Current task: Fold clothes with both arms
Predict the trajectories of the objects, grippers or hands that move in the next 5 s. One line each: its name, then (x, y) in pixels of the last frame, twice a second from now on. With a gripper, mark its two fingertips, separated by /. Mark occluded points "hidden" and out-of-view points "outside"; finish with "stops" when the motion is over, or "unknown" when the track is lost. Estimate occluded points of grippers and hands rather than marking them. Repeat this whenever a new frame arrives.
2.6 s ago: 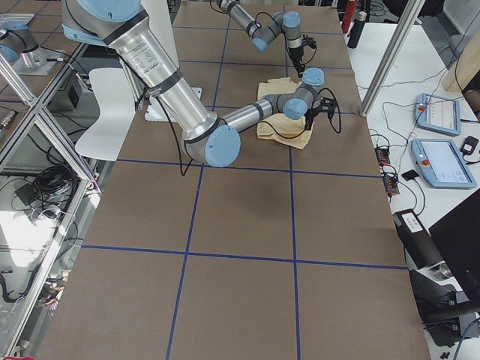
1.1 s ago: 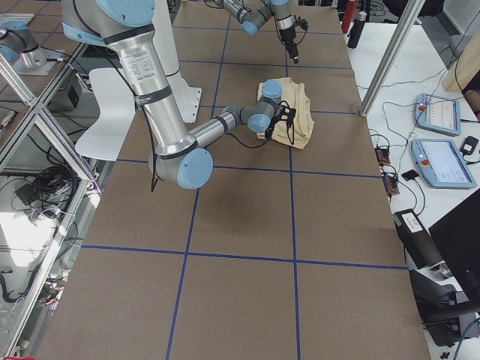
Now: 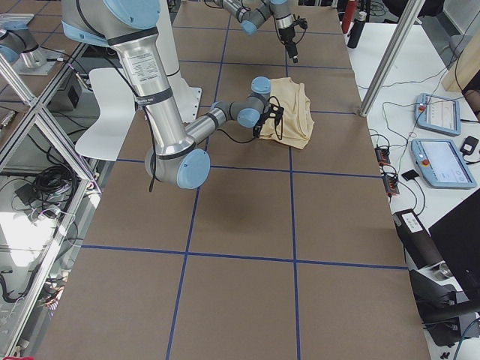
pale yellow shirt: (285, 113) (285, 113) (285, 113) (285, 113) (275, 119) (262, 125) (246, 129) (237, 131) stops
robot's left gripper: (291, 59)/(295, 63) (291, 59)/(295, 63) (291, 59)/(295, 63) (291, 59)/(295, 64) (291, 58)/(295, 63) (291, 59)/(295, 63) (290, 59)/(294, 64) (284, 63)/(287, 68) (254, 79)/(260, 83) (236, 88)/(242, 94) (235, 92)/(241, 98)
robot's right gripper: (262, 124)/(258, 137) (260, 125)/(255, 137) (259, 129)/(257, 135) (259, 132)/(259, 133) (249, 132)/(249, 132) (223, 134)/(223, 134) (198, 133)/(198, 133) (201, 128)/(198, 133) (240, 116)/(233, 131) (257, 108)/(253, 125) (258, 108)/(254, 125)

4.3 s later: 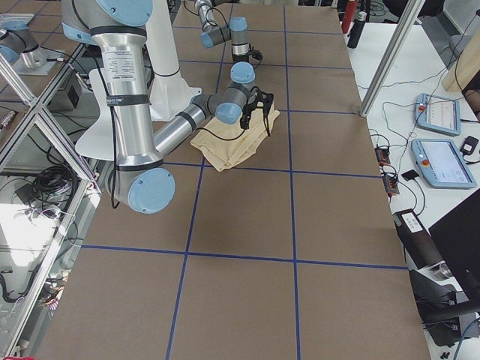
pale yellow shirt: (237, 131) (237, 131) (237, 131) (237, 131) (238, 131) (240, 129) (242, 127) (251, 123) (262, 118) (268, 115) (268, 115)
robot's left gripper: (241, 86)/(247, 91) (235, 89)/(241, 96) (236, 94)/(241, 101) (236, 96)/(241, 101) (237, 97)/(240, 101) (240, 99)/(240, 99) (256, 92)/(256, 92) (282, 92)/(282, 92) (299, 95)/(300, 95) (301, 85)/(305, 88) (292, 68)/(297, 73)

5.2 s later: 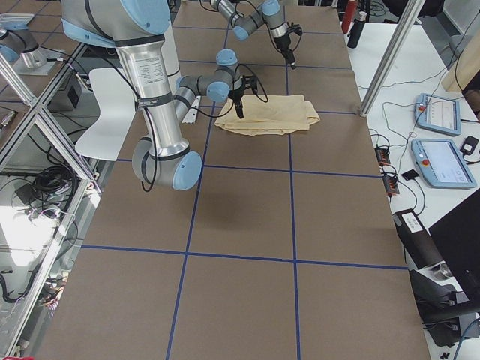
robot's right gripper: (240, 105)/(242, 118) (233, 111)/(237, 121) (230, 117)/(234, 124) (229, 121)/(231, 125) (228, 123)/(230, 126) (229, 124)/(229, 124) (225, 126)/(225, 126) (225, 131)/(225, 132) (232, 123)/(232, 131) (248, 114)/(249, 127) (255, 120)/(257, 132)

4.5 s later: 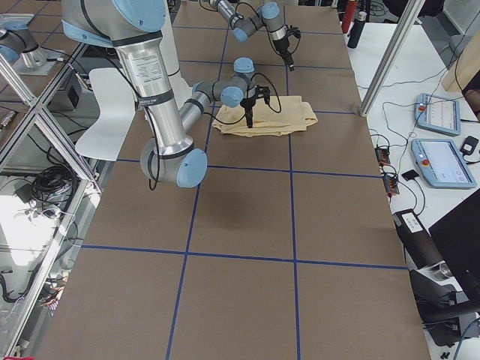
robot's right gripper: (249, 114)/(250, 127) (255, 121)/(257, 133) (256, 124)/(258, 136) (256, 125)/(259, 137) (257, 129)/(259, 141) (261, 134)/(263, 146) (271, 118)/(274, 131) (281, 115)/(285, 127) (278, 121)/(282, 133) (277, 126)/(281, 138) (278, 130)/(281, 143)

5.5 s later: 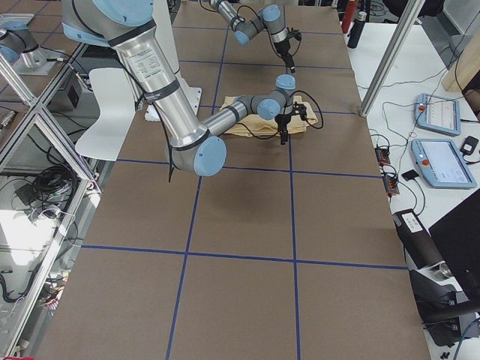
robot's left gripper: (288, 67)/(293, 73) (289, 67)/(293, 72) (289, 67)/(293, 72) (288, 68)/(292, 72) (288, 68)/(292, 72) (288, 67)/(292, 72) (288, 67)/(292, 72) (288, 67)/(292, 71) (268, 71)/(273, 73) (235, 85)/(242, 86) (227, 92)/(233, 94)
robot's right gripper: (279, 131)/(282, 144) (281, 126)/(284, 139) (277, 121)/(279, 135) (284, 121)/(286, 134) (290, 124)/(294, 136) (293, 127)/(298, 139) (298, 137)/(304, 149) (298, 130)/(303, 143) (280, 117)/(281, 133) (263, 113)/(261, 130) (258, 111)/(255, 127)

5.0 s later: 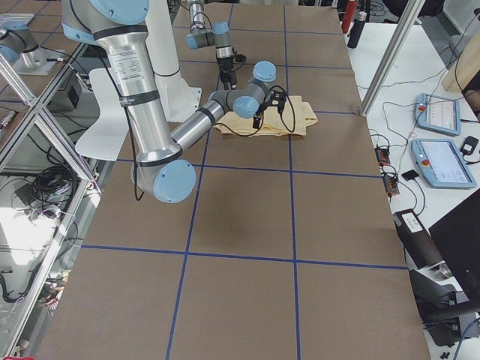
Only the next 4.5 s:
robot's left gripper: (227, 91)/(233, 93) (225, 95)/(232, 98) (225, 97)/(231, 101) (226, 99)/(231, 102) (227, 101)/(229, 102) (228, 100)/(228, 100) (226, 93)/(226, 93) stops
robot's right gripper: (258, 111)/(255, 127) (257, 112)/(255, 128) (257, 112)/(255, 128) (257, 111)/(255, 128) (257, 111)/(255, 128) (257, 112)/(254, 128) (246, 111)/(239, 125) (229, 114)/(220, 126) (223, 117)/(213, 128) (224, 120)/(215, 130)

